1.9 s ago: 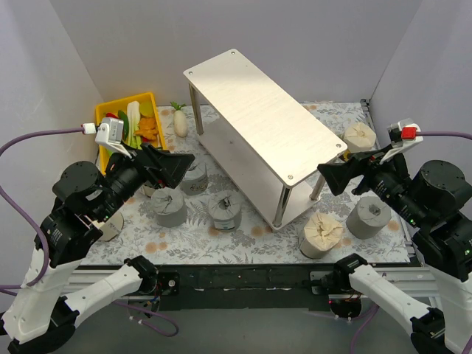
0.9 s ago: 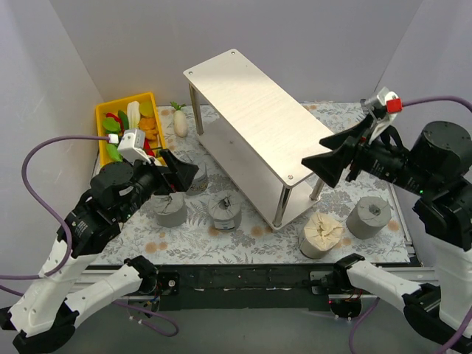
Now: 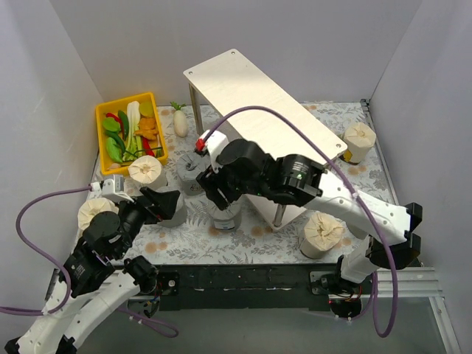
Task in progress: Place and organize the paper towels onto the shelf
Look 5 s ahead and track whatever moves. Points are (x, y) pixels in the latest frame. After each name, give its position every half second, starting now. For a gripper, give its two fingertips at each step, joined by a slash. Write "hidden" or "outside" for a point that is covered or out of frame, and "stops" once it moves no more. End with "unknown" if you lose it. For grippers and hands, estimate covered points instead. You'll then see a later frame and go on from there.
gray wrapped paper roll: (225, 211) (225, 211) (225, 211) (225, 211) (225, 211) hidden (228, 112) (243, 94) (248, 93) (247, 92) (242, 78)
robot's left gripper: (156, 193)/(178, 190) (145, 195)/(164, 194) (138, 197)/(155, 193) stops
robot's right gripper: (209, 194)/(223, 177) (206, 210)/(220, 191) (207, 215)/(219, 195) (215, 221)/(224, 207) (217, 219)/(222, 210) (204, 194)/(208, 185) (219, 132)/(227, 120) (232, 113)/(239, 102) (236, 111)/(243, 101) (235, 110)/(242, 99) (231, 102)/(241, 85)

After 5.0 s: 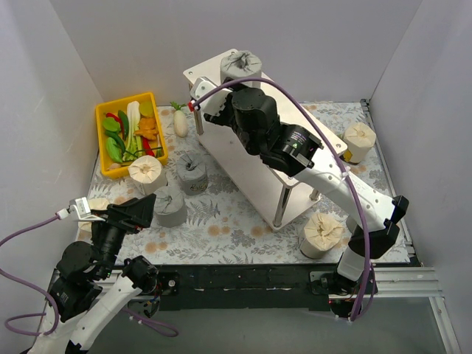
gray wrapped paper roll: (241, 77) (240, 75) (237, 73) (231, 67) (229, 62) stops
gray wrapped paper roll: (169, 206) (169, 206) (169, 206) (169, 206) (169, 206) (169, 206) (169, 206) (169, 206) (169, 206) (171, 207) (187, 215)
robot's left gripper: (136, 197)/(154, 192) (137, 198)/(154, 193) (137, 198)/(154, 193) (137, 198)/(154, 193) (137, 198)/(154, 193) (137, 198)/(154, 193) (136, 198)/(153, 193) (112, 192)/(126, 193) (106, 182)/(119, 189) stops
robot's right gripper: (231, 101)/(241, 84) (247, 96)/(269, 80) (245, 93)/(264, 79) (235, 87)/(249, 77) (235, 78)/(250, 69) (233, 87)/(248, 77) (176, 155)/(187, 144) (167, 187)/(177, 176) (157, 209)/(169, 195) (157, 214)/(166, 202) (179, 222)/(182, 214)

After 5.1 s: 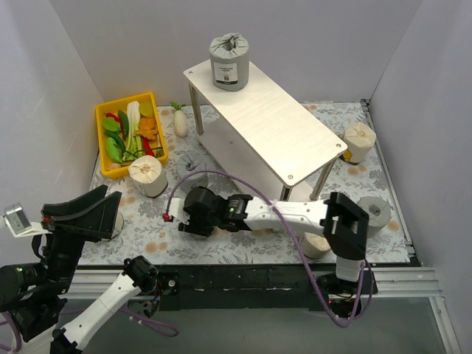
gray wrapped paper roll: (198, 221) hidden (221, 125) (248, 100) (256, 91) (254, 83) (254, 83) (253, 81) (249, 77) stops
robot's left gripper: (107, 184)/(120, 190) (129, 185)/(147, 183) (144, 192)/(166, 187) (143, 192)/(165, 187) (143, 192)/(165, 187) (143, 192)/(165, 187) (143, 192)/(165, 187) (143, 192)/(164, 188) (143, 192)/(164, 188) (143, 192)/(164, 188) (137, 192)/(156, 191)
robot's right gripper: (193, 229)/(194, 221) (210, 231)/(209, 222) (206, 163)/(210, 151) (236, 112)/(243, 102) (240, 104)/(249, 92) (233, 94)/(252, 71) (264, 98)/(288, 79) (256, 99)/(274, 84) (253, 93)/(269, 80) (256, 95)/(274, 81) (190, 126)/(204, 110)

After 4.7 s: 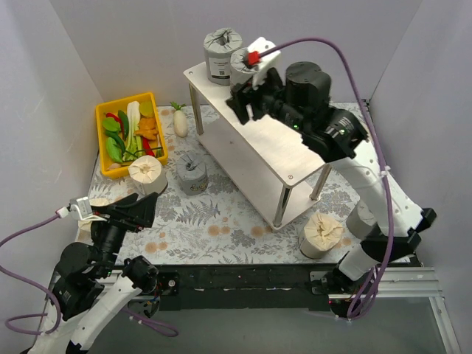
robot's right gripper: (227, 100)/(245, 84) (181, 152)/(193, 137) (179, 175)/(189, 161) (180, 183)/(188, 168) (186, 179)/(189, 172) (185, 183)/(191, 169) (185, 184)/(193, 168) (186, 185)/(193, 167) (188, 179)/(191, 172) (198, 191)/(200, 184) (197, 200)/(198, 192)

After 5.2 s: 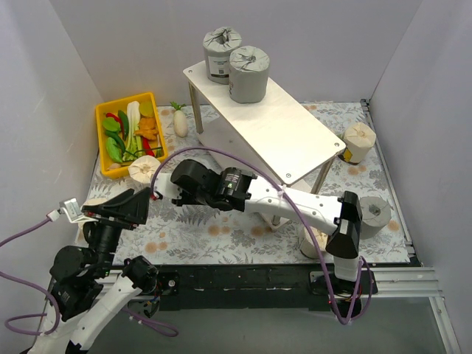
gray wrapped paper roll with cartoon print: hidden (206, 101) (254, 90) (278, 91) (275, 97) stops
robot's left gripper: (132, 189)/(149, 186) (135, 192)/(153, 189) (135, 193)/(154, 189) (135, 193)/(154, 190) (135, 193)/(154, 190) (135, 193)/(154, 190) (136, 192)/(155, 188) (148, 181)/(174, 168) (124, 173)/(146, 152) (90, 200)/(104, 174) (120, 183)/(138, 162)
robot's right gripper: (194, 192)/(195, 183) (197, 120)/(202, 110) (241, 100)/(249, 92) (267, 104)/(275, 96) (260, 111)/(268, 102) (256, 108)/(271, 91) (248, 112)/(266, 95) (228, 159)/(241, 142) (227, 187)/(237, 170) (235, 183)/(246, 167) (252, 153)/(269, 139)

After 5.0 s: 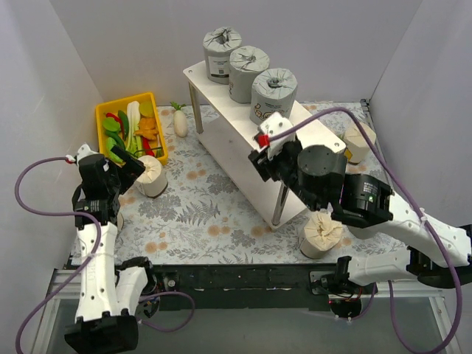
gray wrapped paper roll: (368, 218) (368, 218) (368, 218) (368, 218) (368, 218) (368, 218) (368, 218) (367, 191) (372, 143) (359, 133) (340, 134)
robot's left gripper: (122, 182)/(141, 162) (151, 182)/(173, 172) (158, 183)/(180, 177) (163, 185)/(185, 179) stops
robot's right gripper: (255, 148)/(272, 134) (347, 92)/(369, 93) (385, 158)/(402, 168) (370, 192)/(384, 203) (368, 190)/(383, 203) (361, 196)/(377, 211) (359, 200)/(374, 210) (360, 186)/(369, 188) (372, 140)/(383, 138) (360, 129)/(370, 122) (337, 151)/(345, 140)

